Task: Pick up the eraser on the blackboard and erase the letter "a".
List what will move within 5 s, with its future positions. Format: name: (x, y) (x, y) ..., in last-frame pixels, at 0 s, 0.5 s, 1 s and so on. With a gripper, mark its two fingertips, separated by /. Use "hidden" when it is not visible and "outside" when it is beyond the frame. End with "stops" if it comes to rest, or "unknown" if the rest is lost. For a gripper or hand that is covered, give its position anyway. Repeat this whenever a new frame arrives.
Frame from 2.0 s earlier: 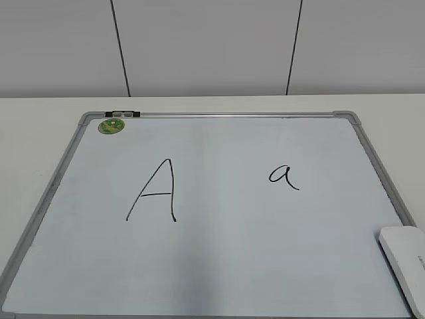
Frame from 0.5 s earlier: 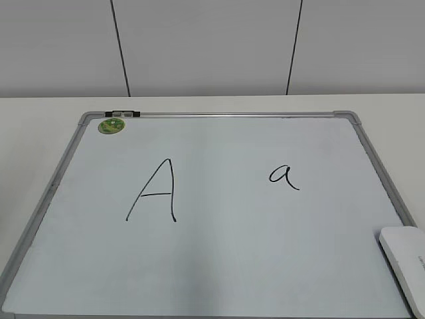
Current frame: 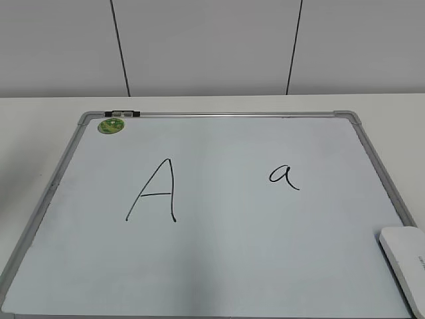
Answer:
robot's left gripper: outside outside/(17, 145) (26, 160)/(41, 160) (41, 162)/(55, 162) (44, 177)/(58, 177) (51, 177)/(53, 177) stops
robot's right gripper: outside outside outside outside outside outside outside outside (421, 274)/outside (403, 277)/outside (395, 281)/outside

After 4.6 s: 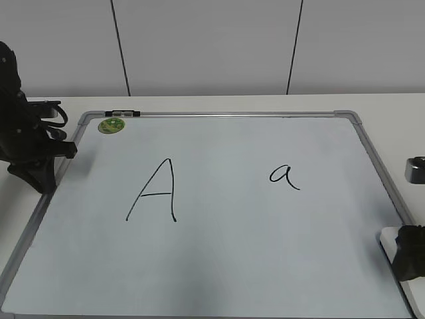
white board eraser: (416, 272) (416, 273) (415, 273) (408, 268) (370, 223) (329, 182) (310, 170) (293, 175) (274, 177) (273, 175) (305, 158)
robot's right gripper: (399, 278)/outside (395, 282)/outside (399, 282)/outside (392, 279)/outside (362, 218)/(398, 219) (301, 180)/(331, 177) (291, 173)/(320, 170) (282, 177)/(310, 172) (248, 186)/(275, 179) (260, 176)/(288, 172) (283, 162)/(311, 162)

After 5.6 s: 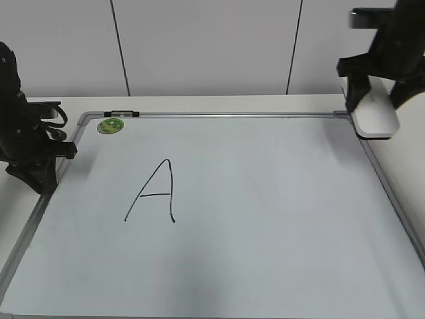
white board eraser: (371, 108) (393, 156) (385, 182) (379, 181) (376, 180) stops
robot's left gripper: (51, 178)/(58, 177) (51, 178)/(58, 177) (51, 178)/(58, 177) (51, 178)/(58, 177) (51, 178)/(58, 177) (45, 166)/(62, 166) (6, 132)/(46, 133) outside/(4, 91) outside outside outside
robot's right gripper: (356, 111)/(389, 111) (372, 165)/(405, 166) (367, 185)/(400, 186) (363, 184)/(395, 186) (358, 180)/(392, 182) (357, 160)/(397, 162) (362, 141)/(401, 144) (370, 89)/(406, 94) (402, 125)/outside outside outside

